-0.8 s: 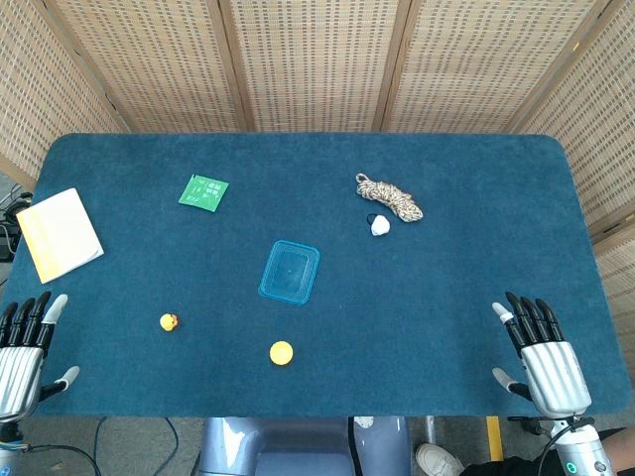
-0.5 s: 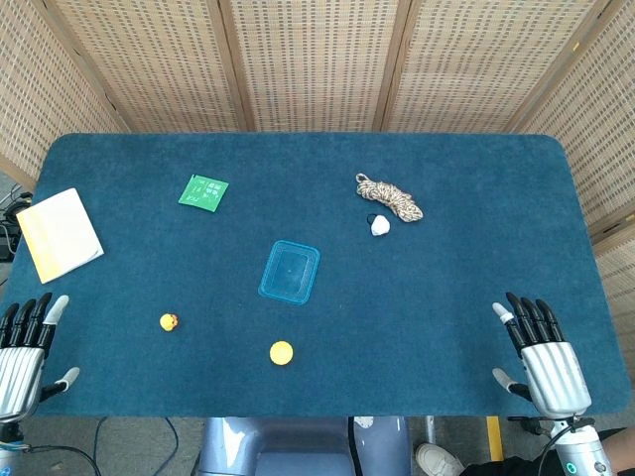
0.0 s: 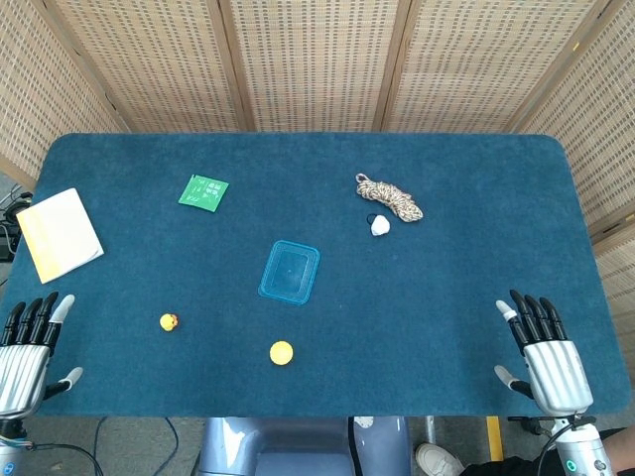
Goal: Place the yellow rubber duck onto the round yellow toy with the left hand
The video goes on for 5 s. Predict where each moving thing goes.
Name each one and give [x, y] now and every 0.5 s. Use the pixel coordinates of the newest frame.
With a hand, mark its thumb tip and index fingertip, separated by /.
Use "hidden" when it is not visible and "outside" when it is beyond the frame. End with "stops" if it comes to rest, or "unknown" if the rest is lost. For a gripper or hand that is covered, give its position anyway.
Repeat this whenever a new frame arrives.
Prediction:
yellow rubber duck: [169, 322] [169, 322] [169, 322] [169, 322] [169, 322] [169, 322] [169, 323] [170, 324] [180, 318] [233, 324] [270, 340]
left robot hand: [80, 370]/[71, 297] [84, 361]/[81, 289] [107, 341]/[115, 293] [129, 333]/[143, 297] [144, 332]/[159, 301] [155, 332]/[168, 305] [161, 333]/[173, 311] [164, 335]/[175, 315] [174, 328]/[185, 309] [227, 332]/[242, 314] [263, 346]/[282, 327]
right robot hand: [497, 368]/[498, 302] [496, 368]/[498, 302] [498, 367]/[501, 301] [500, 365]/[505, 299] [502, 363]/[508, 297] [503, 363]/[509, 296] [504, 362]/[511, 295] [505, 362]/[512, 295] [506, 362]/[513, 295] [511, 359]/[521, 291] [515, 356]/[528, 288]

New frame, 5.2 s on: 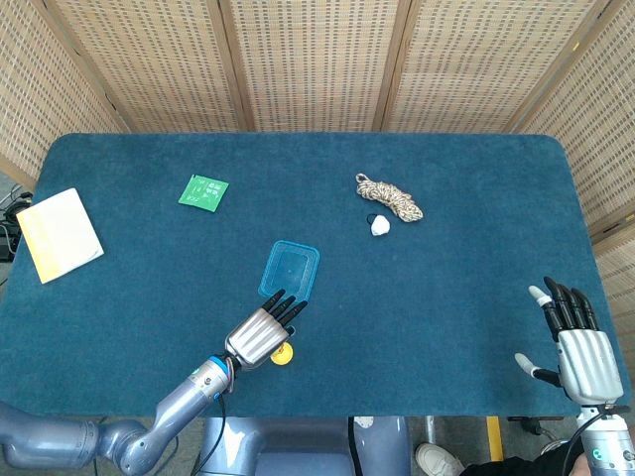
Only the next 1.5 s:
left robot hand: [271, 353]/[291, 334] [276, 358]/[295, 339] [273, 359]/[300, 332] [220, 345]/[247, 287]

